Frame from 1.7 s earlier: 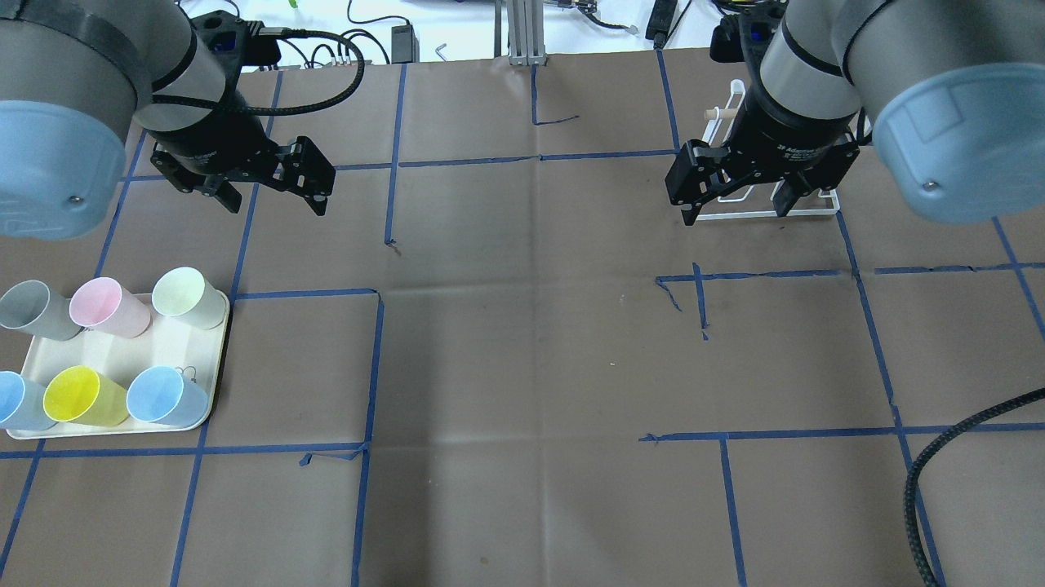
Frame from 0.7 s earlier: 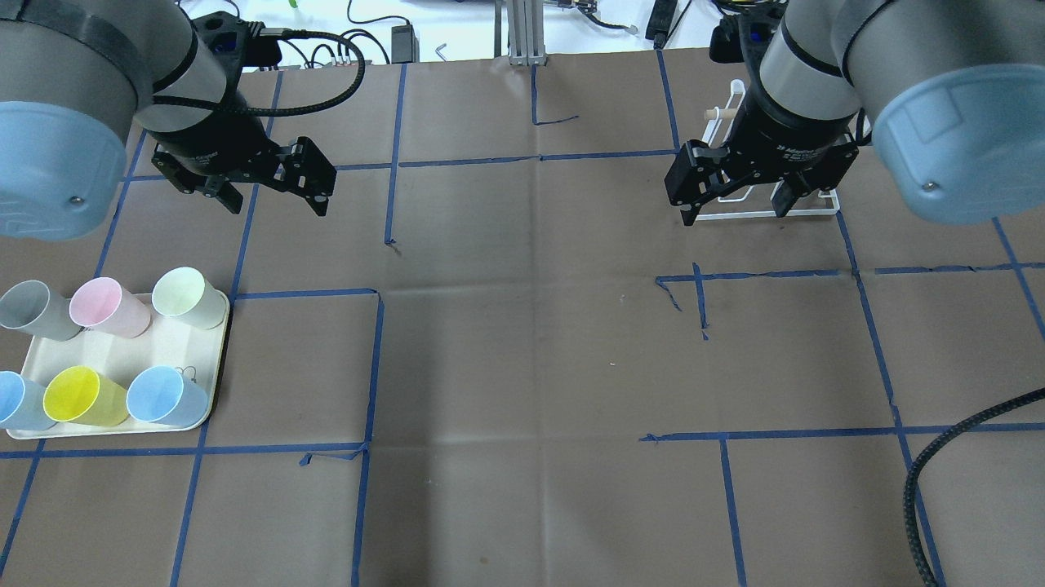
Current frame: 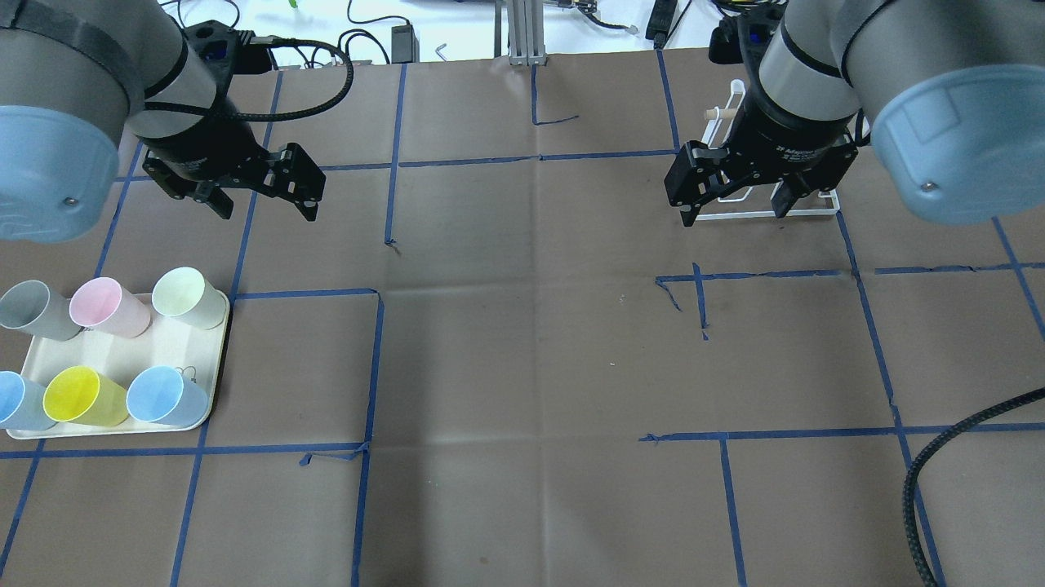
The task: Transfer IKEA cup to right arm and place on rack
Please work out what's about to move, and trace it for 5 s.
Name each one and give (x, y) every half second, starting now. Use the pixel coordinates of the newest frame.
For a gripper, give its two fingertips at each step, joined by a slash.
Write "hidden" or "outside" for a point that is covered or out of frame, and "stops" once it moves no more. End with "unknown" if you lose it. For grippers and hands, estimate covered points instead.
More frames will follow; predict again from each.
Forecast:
white cup: (191, 298) (191, 298) (191, 298) (191, 298) (191, 298) (191, 298) (190, 300) (180, 296) (156, 256) (144, 207) (258, 149)
robot's left gripper: (230, 212)/(308, 214) (126, 212)/(202, 210) (63, 232)/(134, 234) (89, 249)/(153, 249) (141, 281)/(201, 278) (168, 299)/(225, 296) (175, 301)/(224, 299) (196, 292)/(201, 292) (162, 254)/(164, 254) (174, 177)/(176, 177) (305, 126)/(306, 127)
robot's right gripper: (687, 220)/(770, 213) (686, 219)/(769, 213) (670, 198)/(750, 193) (633, 157)/(709, 163) (585, 97)/(652, 131) (560, 76)/(613, 125) (559, 73)/(589, 136) (562, 97)/(582, 162) (586, 117)/(605, 182) (589, 124)/(592, 197) (569, 136)/(572, 209)

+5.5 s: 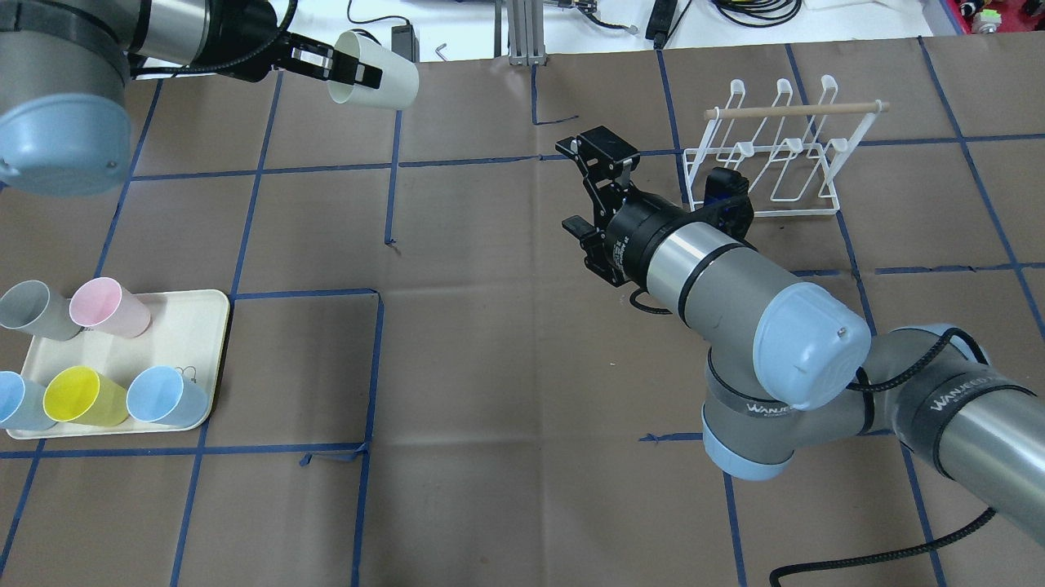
white cup: (374, 73) (431, 105) (455, 137) (466, 159) (467, 163) (467, 163) (468, 164) (469, 166) (472, 166) (481, 156) (493, 142)
robot's left gripper: (380, 78)/(381, 79) (433, 117)/(434, 118) (459, 162)/(460, 164) (466, 185)/(467, 186) (467, 185)/(467, 187) (467, 185)/(468, 187) (468, 186)/(469, 187) (469, 186)/(469, 187) (467, 181)/(469, 184) (447, 163)/(470, 191) (367, 137)/(405, 169)
robot's right gripper: (564, 146)/(568, 217) (564, 148)/(569, 219) (552, 147)/(557, 220) (526, 142)/(530, 216) (509, 140)/(514, 216) (492, 132)/(498, 209) (474, 127)/(482, 203) (472, 131)/(479, 197) (475, 134)/(481, 190) (477, 131)/(482, 187) (496, 110)/(500, 166)

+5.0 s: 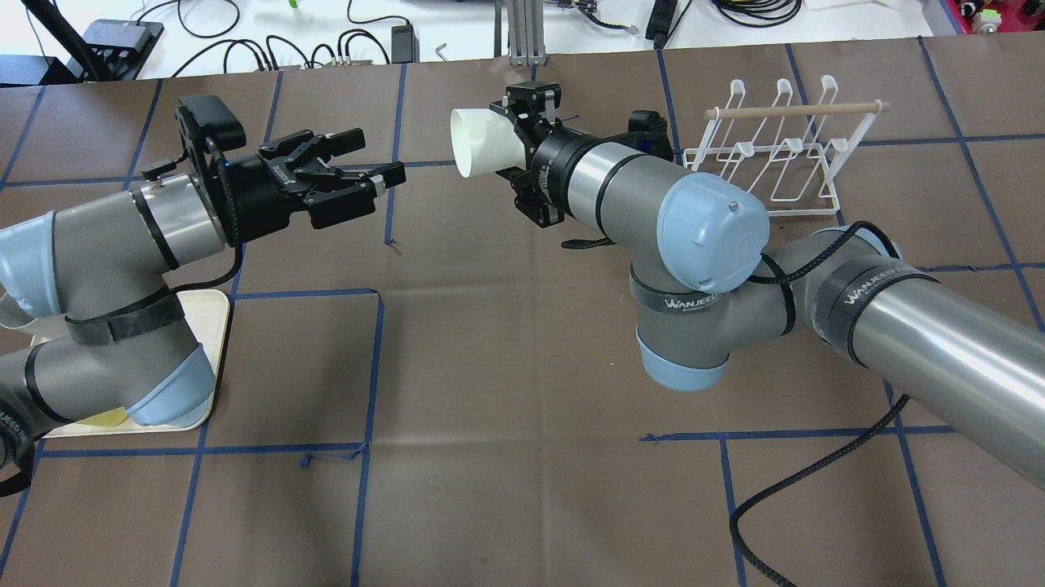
white cup: (493, 142) (544, 88) (642, 30) (690, 37) (737, 44) (737, 57) (735, 71) (733, 82) (732, 92) (730, 101) (731, 104)
robot's left gripper: (365, 137)/(403, 167) (301, 124)/(350, 116) (274, 141)/(342, 129) (227, 193)/(310, 184) (186, 204)/(271, 202) (89, 285)/(170, 285) (66, 348)/(142, 350) (111, 371)/(180, 372) (134, 385)/(198, 384) (145, 402)/(207, 399) (148, 398)/(204, 396)
robot's right gripper: (499, 108)/(503, 164) (567, 38)/(572, 93) outside/(666, 41) (713, 8)/(751, 32) (730, 17)/(776, 24) (726, 28)/(771, 34) (727, 45)/(770, 50) (737, 57)/(785, 65) (733, 59)/(792, 68) (723, 41)/(785, 50) (715, 3)/(784, 11)

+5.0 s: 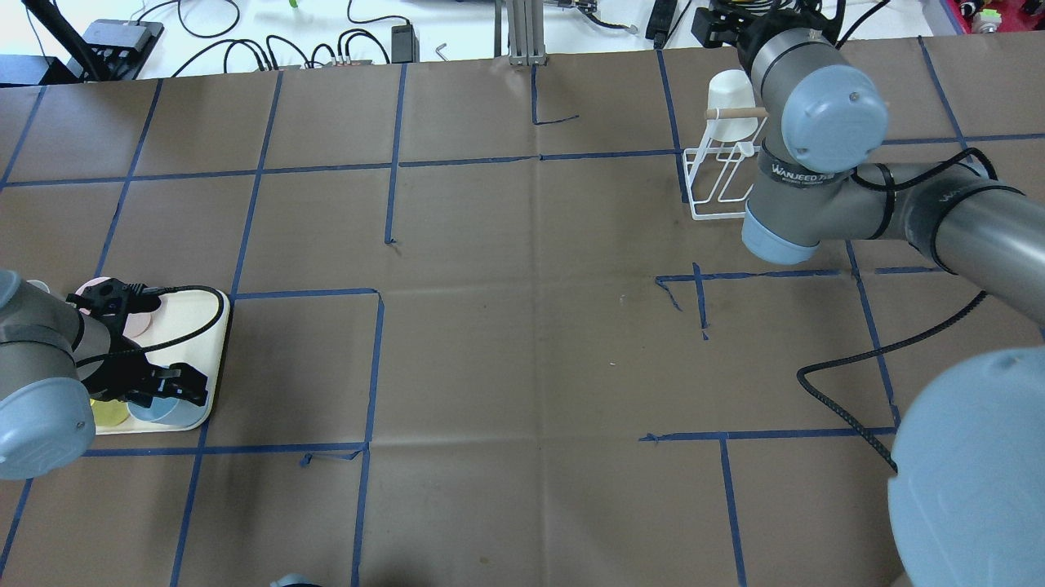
light blue cup: (167, 396) (153, 384) (132, 342) (191, 229) (288, 115) (345, 63) (381, 82) (419, 118) (458, 144) (483, 154) (485, 155)
robot's left gripper: (149, 398)/(203, 396) (172, 383)/(176, 383) (140, 312)/(141, 312) (186, 198)/(187, 198) (300, 108)/(301, 108) (338, 62)/(339, 63) (374, 91)/(375, 92) (414, 148)/(415, 149) (459, 170)/(460, 172) (480, 180)/(481, 181) (481, 180)/(482, 181)
robot's right gripper: (716, 1)/(785, 9) outside outside/(711, 27) (606, 23)/(647, 86) (601, 73)/(614, 144) (604, 96)/(609, 167) (596, 112)/(599, 184) (575, 124)/(571, 199) (547, 123)/(546, 197) (534, 117)/(534, 193) (521, 119)/(521, 195)

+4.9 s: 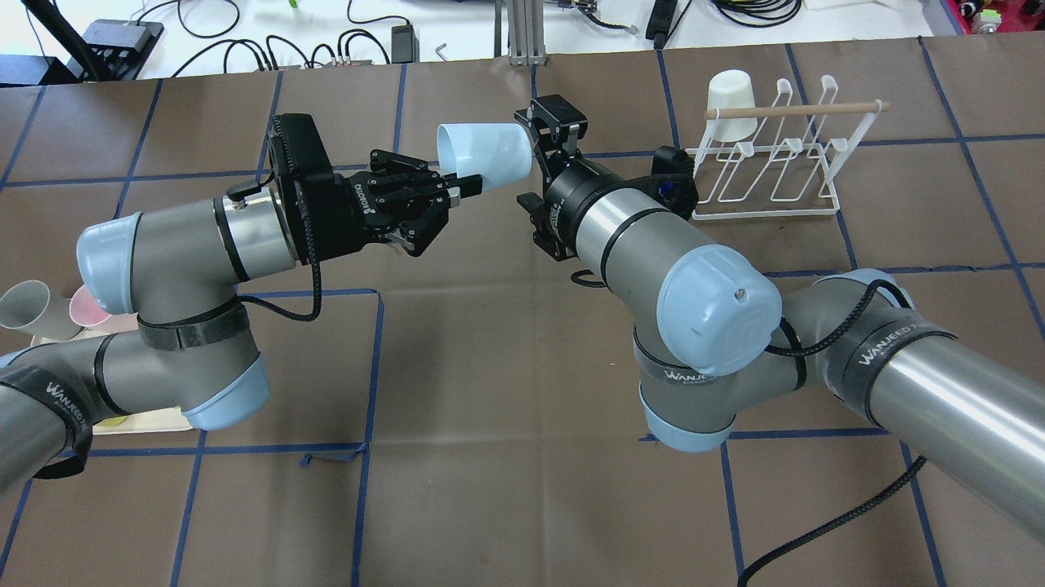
light blue cup: (485, 155) (485, 155) (484, 155) (482, 155) (482, 155) (483, 153) (515, 126) (609, 78) (696, 56) (769, 58) (811, 45)
robot's left gripper: (481, 180)/(482, 181) (481, 180)/(481, 181) (481, 179)/(481, 181) (481, 179)/(481, 180) (478, 172)/(482, 177) (449, 149)/(479, 195) (368, 122)/(404, 162) (298, 105)/(346, 112) (265, 128)/(329, 121) (245, 180)/(320, 175) (239, 191)/(319, 186)
robot's right gripper: (524, 117)/(524, 193) (509, 117)/(511, 193) (500, 113)/(501, 187) (497, 119)/(498, 178) (496, 122)/(498, 176) (497, 120)/(498, 175) (524, 93)/(523, 148) (621, 40)/(628, 91) (703, 14)/(728, 54) (787, 24)/(828, 47) outside/(870, 9)

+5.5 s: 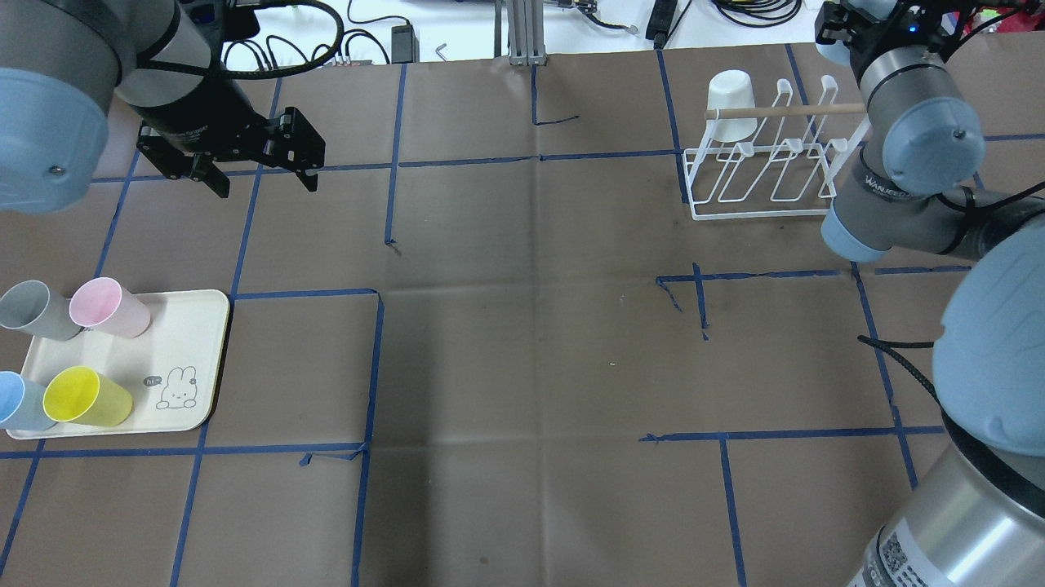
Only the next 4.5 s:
light blue cup: (849, 33) (847, 43) (844, 51) (836, 71) (829, 88) (826, 96) stops
robot's right gripper: outside/(890, 5) (839, 16)/(885, 22) (833, 32)/(879, 39) (828, 49)/(874, 56) (821, 49)/(885, 57) (828, 28)/(894, 36) (811, 11)/(881, 17) (772, 18)/(846, 21) (769, 81)/(850, 85) (740, 134)/(828, 140)

